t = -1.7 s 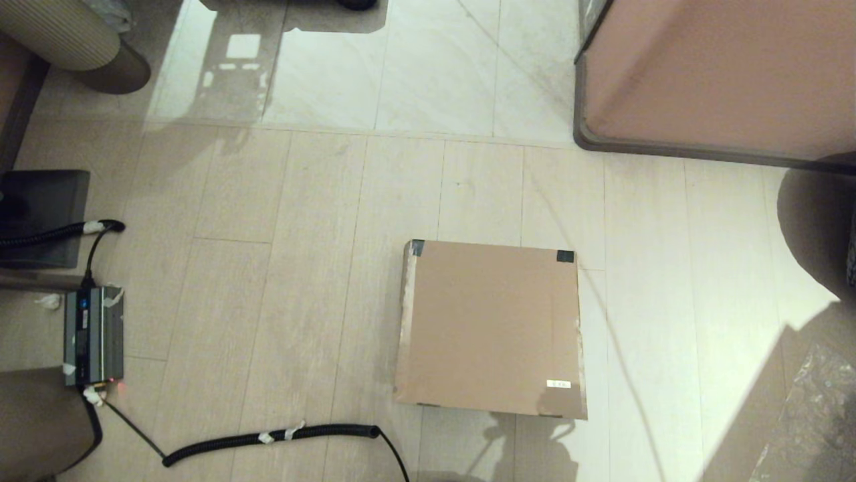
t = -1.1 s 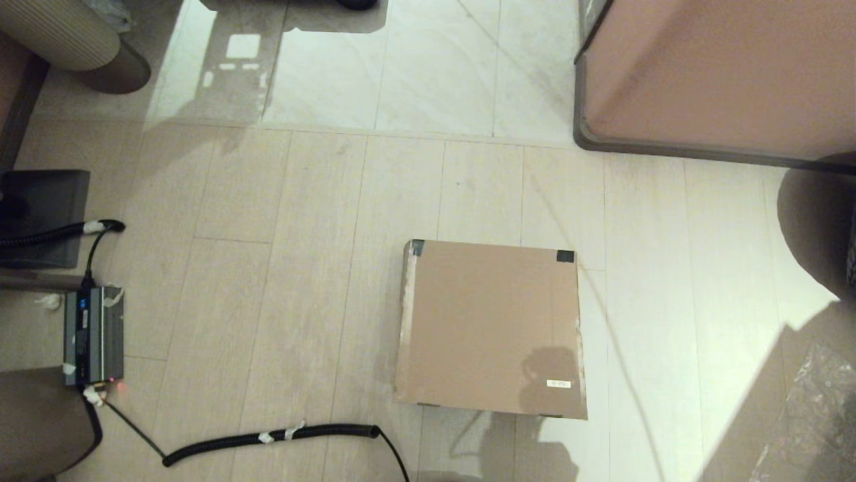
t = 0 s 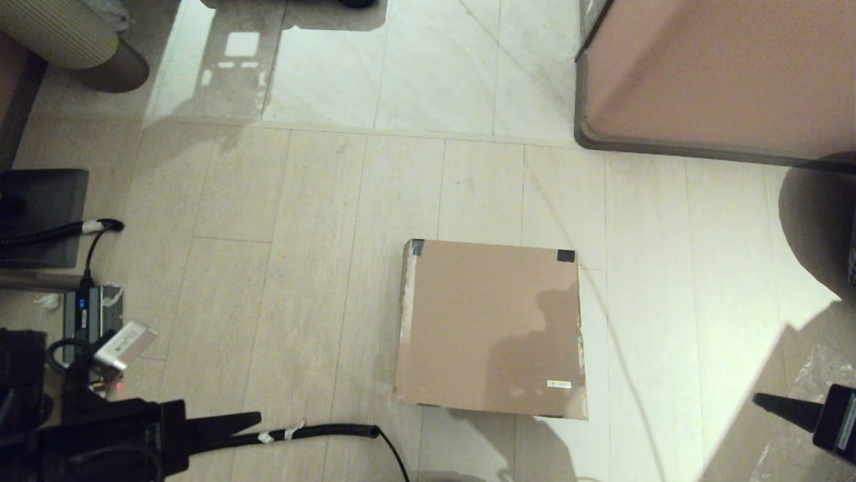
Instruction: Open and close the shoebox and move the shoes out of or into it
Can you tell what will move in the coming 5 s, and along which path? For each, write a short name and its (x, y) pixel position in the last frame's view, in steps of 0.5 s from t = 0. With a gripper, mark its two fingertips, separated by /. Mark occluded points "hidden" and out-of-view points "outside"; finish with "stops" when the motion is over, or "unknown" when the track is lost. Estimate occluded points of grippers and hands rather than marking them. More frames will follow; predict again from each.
robot's left gripper: (247, 418)/(248, 417) (300, 410)/(301, 410) (339, 401)/(341, 401) (362, 383)/(363, 382) (373, 364)/(375, 364) (392, 360)/(393, 360) (399, 360)/(400, 360) (398, 355)/(399, 355) (396, 346)/(397, 346) (390, 332)/(391, 332) (386, 321)/(387, 321)
robot's right gripper: (756, 391)/(758, 392) (680, 411)/(682, 411) (638, 406)/(639, 407) (625, 397)/(627, 398) (610, 380)/(611, 380) (588, 379)/(589, 379) (577, 378)/(578, 379) (571, 371)/(572, 371) (582, 373)/(583, 375) (587, 370)/(587, 372) (593, 379)/(594, 381)

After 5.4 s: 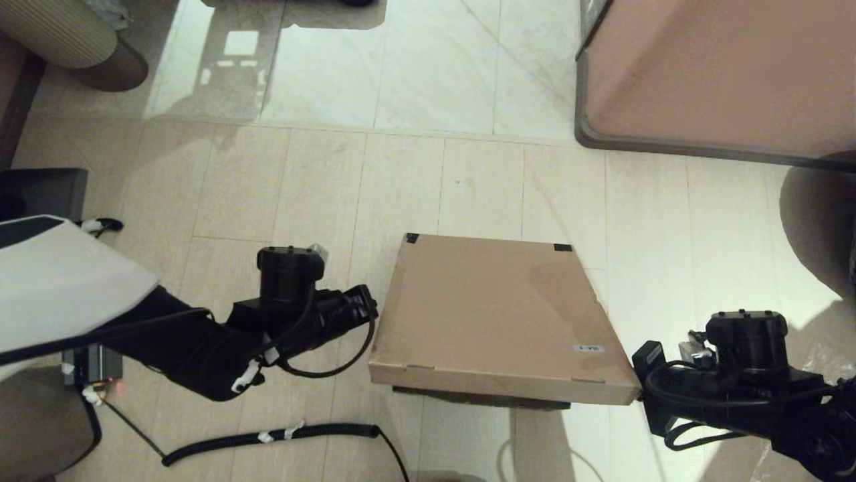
brown cardboard shoebox with hinged lid: (498, 323) (499, 321) (502, 311) (506, 291) (503, 251) (487, 265) stops
robot's left gripper: (370, 309)/(371, 309) (324, 289)/(326, 288) (311, 289)/(312, 288) (302, 294)/(303, 293) (290, 299)/(291, 298) (213, 336)/(215, 335) (137, 433)/(140, 432) outside outside outside outside
robot's right gripper: (594, 373)/(595, 375) (593, 359)/(593, 361) (594, 321)/(594, 323) (602, 254)/(602, 256) (622, 226)/(621, 228) (542, 311)/(542, 312) (556, 380)/(558, 380) (567, 415)/(569, 415) (566, 417)/(568, 416) (560, 411)/(562, 411) (555, 407)/(557, 406)

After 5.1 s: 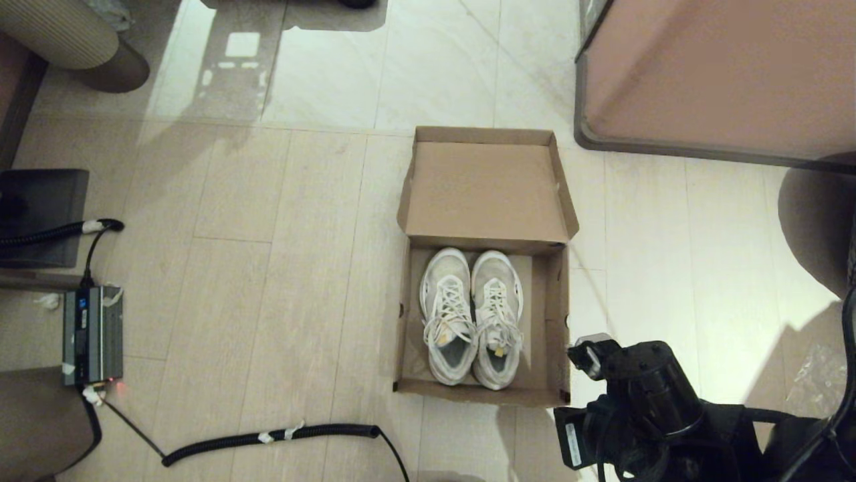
white sneaker: (448, 316) (448, 316) (448, 316) (448, 316) (448, 316) (448, 316) (448, 316) (459, 320) (474, 325) (491, 318) (521, 298)
white sneaker: (498, 319) (498, 319) (498, 319) (498, 319) (498, 319) (498, 319) (498, 319) (511, 324) (529, 330) (555, 325) (593, 310)
robot's right gripper: (555, 410)/(557, 409) (544, 411)/(546, 410) (516, 389)/(523, 387) (477, 384)/(514, 378) (451, 364)/(497, 358) (448, 348)/(496, 345) (461, 350)/(496, 348) (471, 355)/(485, 354) (491, 343)/(504, 342) (524, 365)/(540, 364) (560, 325)/(577, 325)

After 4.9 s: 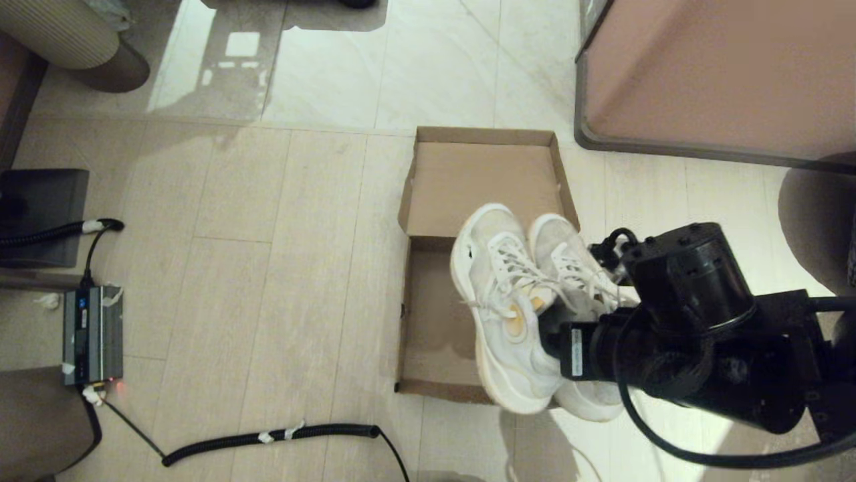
white sneaker: (507, 308) (607, 260) (674, 219) (684, 196) (658, 218) (631, 239) (626, 244) stops
white sneaker: (579, 317) (677, 283) (740, 244) (742, 227) (705, 262) (668, 297) (661, 307) stops
robot's right gripper: (549, 335)/(566, 336) (652, 282)/(670, 286) (711, 239)/(728, 244) (725, 207)/(742, 211) (741, 159)/(792, 174) (756, 186)/(831, 208) (733, 237)/(812, 263) (668, 265)/(722, 305) (632, 254)/(672, 298) (562, 298)/(612, 324) (576, 301)/(632, 323)

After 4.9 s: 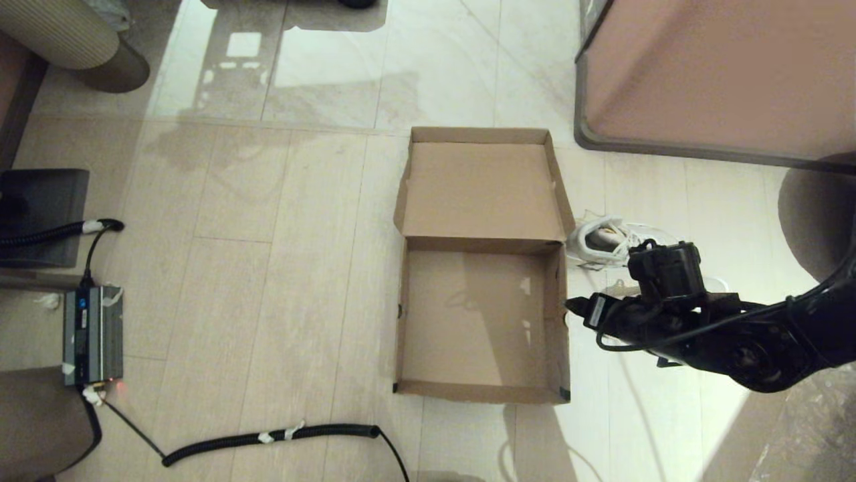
robot's right gripper: (569, 301)/(624, 322) (595, 300)/(641, 336) (605, 277)/(648, 315) (620, 277)/(662, 317) (612, 260)/(648, 297) (613, 250)/(641, 293) (614, 239)/(642, 283) (614, 239)/(644, 282) (599, 234)/(634, 270) (598, 251)/(647, 271) (607, 261)/(659, 277)

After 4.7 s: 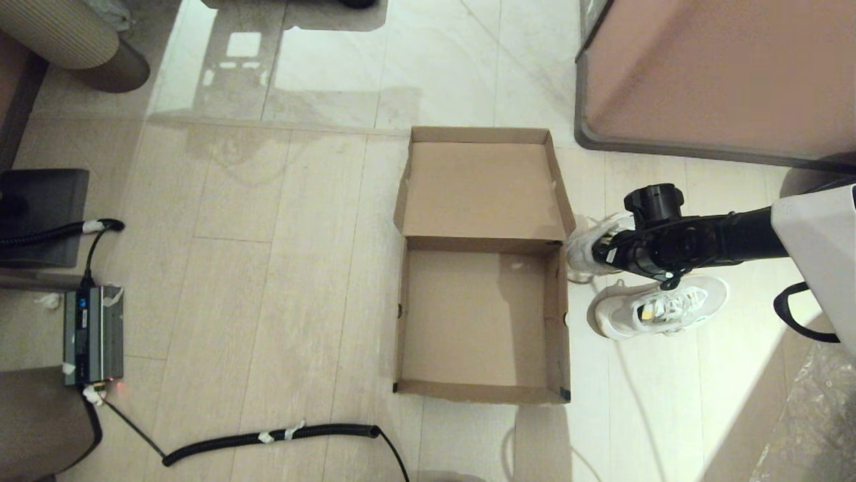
white sneaker: (621, 244) (617, 248) (614, 253) (613, 254) (616, 259) (616, 264) (610, 266) (593, 280) (575, 294) (554, 307) (514, 313)
white sneaker: (661, 307) (661, 308) (658, 310) (656, 310) (655, 309) (655, 309) (653, 307) (643, 313) (633, 320) (617, 326) (580, 328)
robot's right gripper: (600, 253)/(651, 270) (611, 267)/(665, 284) (616, 282)/(670, 303) (614, 284)/(668, 308) (595, 287)/(639, 316) (596, 289)/(637, 319) (610, 302)/(630, 316) (636, 316)/(652, 326) (667, 332)/(685, 339) (572, 360)/(588, 359) (502, 367)/(518, 365)

